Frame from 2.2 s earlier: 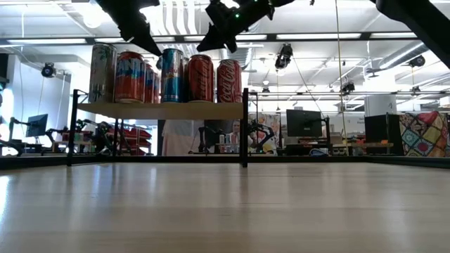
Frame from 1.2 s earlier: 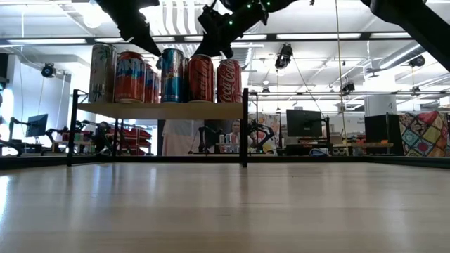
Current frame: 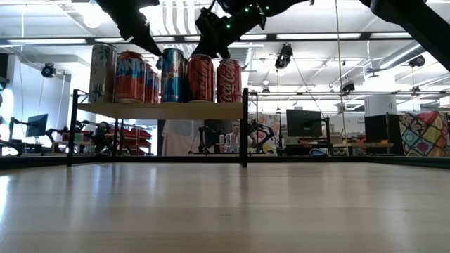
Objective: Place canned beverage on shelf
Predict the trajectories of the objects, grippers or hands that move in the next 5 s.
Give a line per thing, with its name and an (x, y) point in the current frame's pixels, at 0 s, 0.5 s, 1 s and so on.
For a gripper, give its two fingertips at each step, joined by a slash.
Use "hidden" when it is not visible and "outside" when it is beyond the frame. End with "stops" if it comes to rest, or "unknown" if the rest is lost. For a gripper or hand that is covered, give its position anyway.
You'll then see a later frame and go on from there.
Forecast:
robot's left gripper: (159, 54)/(159, 54) (159, 54)/(159, 54) (161, 58)/(161, 58) (157, 49)/(157, 49) (149, 30)/(149, 30) (141, 14)/(141, 14) (139, 9)/(139, 9) stops
robot's right gripper: (191, 60)/(191, 60) (191, 60)/(191, 60) (191, 58)/(191, 58) (197, 49)/(197, 49) (219, 40)/(219, 40) (232, 59)/(232, 59) (233, 78)/(233, 78) (229, 74)/(229, 74) stops

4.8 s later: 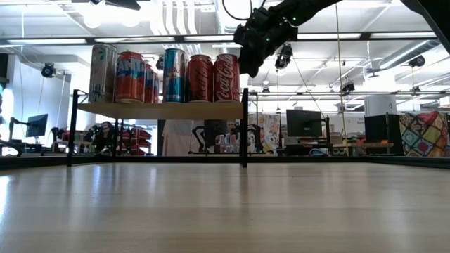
robot's left gripper: (139, 10)/(139, 10) (140, 11)/(140, 11) (131, 14)/(131, 14) (112, 24)/(112, 24) (102, 32)/(102, 32) (104, 40)/(104, 40) (105, 41)/(105, 41) (106, 43)/(106, 43) (105, 46)/(105, 46) (105, 40)/(105, 40) (105, 40)/(105, 40)
robot's right gripper: (228, 74)/(228, 74) (232, 72)/(232, 72) (240, 57)/(240, 57) (239, 56)/(239, 56) stops

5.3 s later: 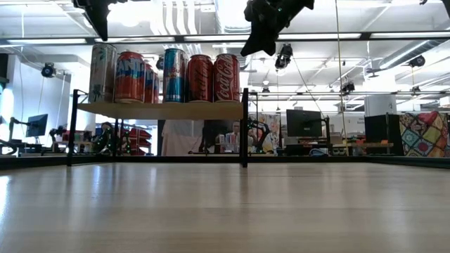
robot's left gripper: (104, 41)/(104, 41) (104, 44)/(104, 44) (105, 44)/(105, 44) (106, 44)/(106, 44) (106, 43)/(106, 43) (102, 41)/(102, 41) (104, 43)/(104, 43) (104, 42)/(104, 42) (100, 11)/(100, 11) (84, 42)/(84, 42) (88, 39)/(88, 39)
robot's right gripper: (242, 54)/(242, 54) (242, 54)/(242, 54) (242, 54)/(242, 54) (242, 53)/(242, 53) (242, 53)/(242, 53) (242, 53)/(242, 53) (242, 53)/(242, 53) (241, 51)/(241, 51) (217, 15)/(217, 15) stops

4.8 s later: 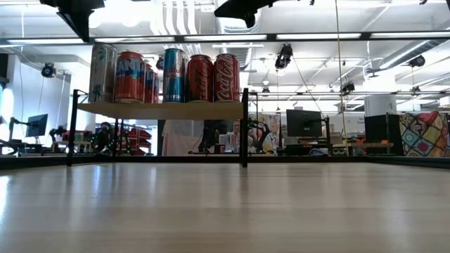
robot's left gripper: (86, 42)/(86, 42) (90, 42)/(90, 42) (94, 46)/(94, 46) (94, 37)/(94, 37) (111, 42)/(111, 42) (115, 43)/(115, 43) (116, 46)/(116, 46) (118, 49)/(118, 49) (114, 45)/(114, 45) (106, 43)/(106, 43) (101, 44)/(101, 44)

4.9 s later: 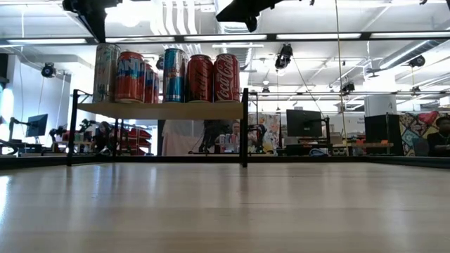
robot's left gripper: (103, 44)/(103, 44) (101, 44)/(101, 44) (102, 44)/(102, 44) (104, 35)/(104, 35) (116, 6)/(116, 6) outside outside outside outside outside outside
robot's right gripper: (218, 19)/(218, 19) (218, 19)/(218, 19) (218, 19)/(218, 19) (217, 16)/(217, 16) (215, 7)/(215, 7) outside outside (256, 9)/(256, 9) outside outside (314, 0)/(314, 0)

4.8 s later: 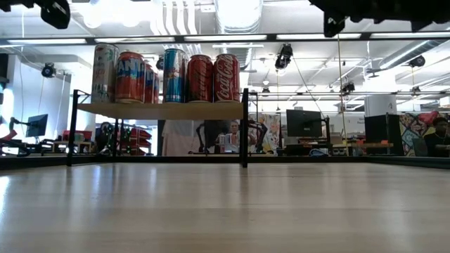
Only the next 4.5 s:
robot's left gripper: outside (90, 3)/(90, 3) (97, 25)/(97, 25) (93, 27)/(93, 27) (95, 43)/(95, 43) stops
robot's right gripper: outside (322, 2)/(322, 2) (338, 26)/(338, 26) (349, 44)/(349, 44) (349, 53)/(349, 53) (349, 61)/(349, 61) stops

